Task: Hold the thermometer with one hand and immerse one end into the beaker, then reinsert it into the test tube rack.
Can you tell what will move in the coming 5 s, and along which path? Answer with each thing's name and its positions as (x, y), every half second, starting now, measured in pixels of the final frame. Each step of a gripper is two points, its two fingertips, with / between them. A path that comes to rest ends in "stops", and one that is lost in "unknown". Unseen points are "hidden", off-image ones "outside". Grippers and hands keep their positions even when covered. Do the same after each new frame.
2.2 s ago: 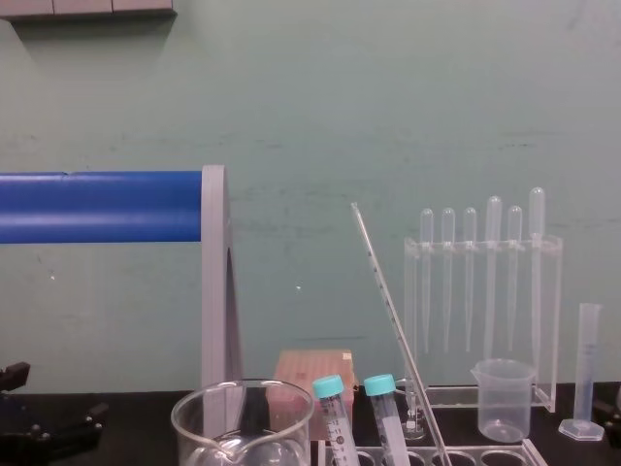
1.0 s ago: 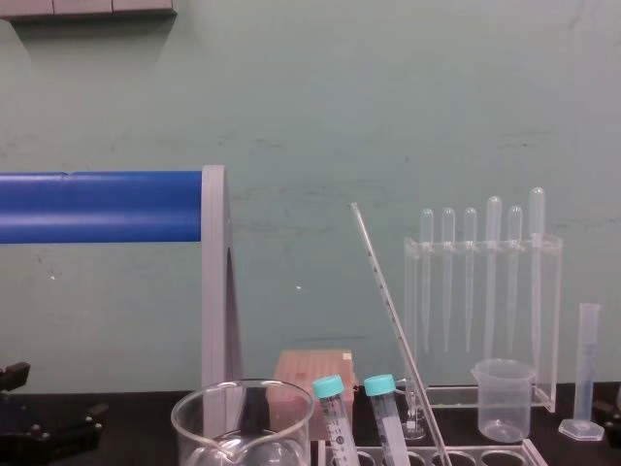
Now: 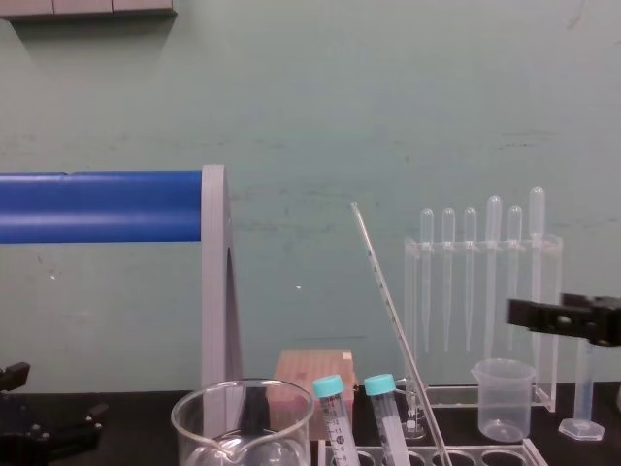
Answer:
glass thermometer with red bulb: (423, 397) (423, 397) (423, 397) (423, 397) (422, 397) (420, 396) (418, 395) (416, 383) (415, 355) (414, 313) (408, 208)
right gripper: (513, 312)/(566, 304) (407, 281)/(446, 270) (383, 284)/(422, 277) (360, 288)/(397, 283) (349, 290)/(381, 287) (357, 289)/(379, 287) (364, 289)/(376, 287) (369, 277)/(375, 276) (371, 247)/(377, 246) (375, 202)/(381, 202) (382, 95)/(388, 96)

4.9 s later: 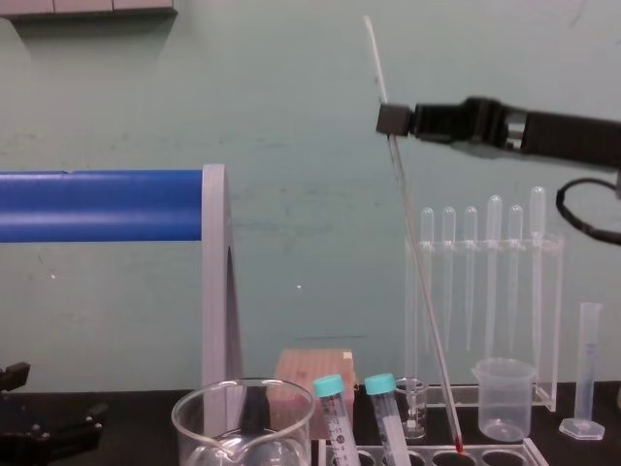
glass thermometer with red bulb: (413, 234) (384, 102) (324, 139) (265, 176) (241, 225) (242, 282) (240, 300) (237, 309) stops
right gripper: (384, 118)/(390, 120) (374, 0)/(379, 0) (312, 30)/(318, 32) (250, 61)/(256, 63) (223, 111)/(229, 112) (218, 175)/(224, 173) (214, 194)/(220, 192) (210, 203)/(216, 200) stops

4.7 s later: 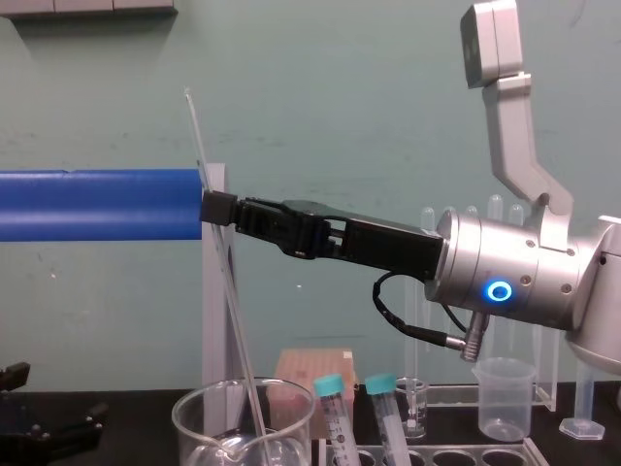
glass thermometer with red bulb: (236, 312) (237, 311) (238, 311) (237, 313) (235, 314) (234, 315) (234, 317) (234, 317) (234, 319) (237, 273) (275, 120)
right gripper: (208, 207)/(213, 205) (209, 206)/(215, 204) (210, 207)/(216, 205) (211, 209)/(216, 206) (209, 210)/(215, 208) (207, 213)/(213, 210) (206, 215)/(212, 212) (206, 215)/(212, 212) (206, 217)/(212, 214) (212, 163)/(218, 163) (263, 40)/(269, 42)

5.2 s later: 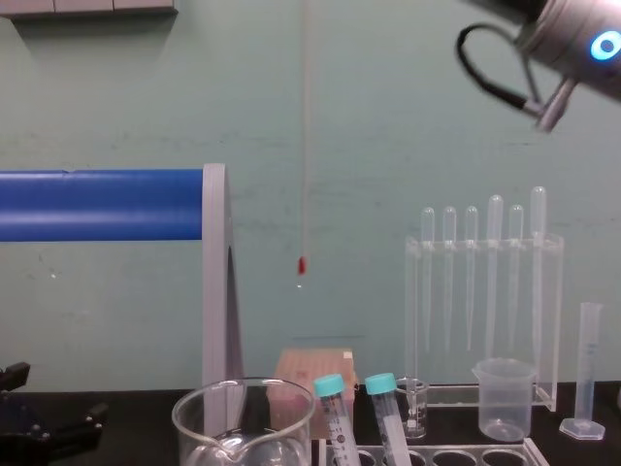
glass thermometer with red bulb: (308, 39) (407, 105) (431, 225) (431, 266) (431, 307) (426, 328) (420, 348) (416, 356) (403, 380) (401, 384) (401, 384)
right gripper: (305, 0)/(310, 0) (399, 0)/(405, 0) (412, 106)/(418, 105) (409, 154)/(415, 152) (406, 202)/(412, 199) (397, 223)/(404, 220) (389, 244)/(395, 241) (379, 248)/(395, 241) (370, 251)/(397, 237) (485, 311)/(534, 291) (549, 361)/(610, 339)

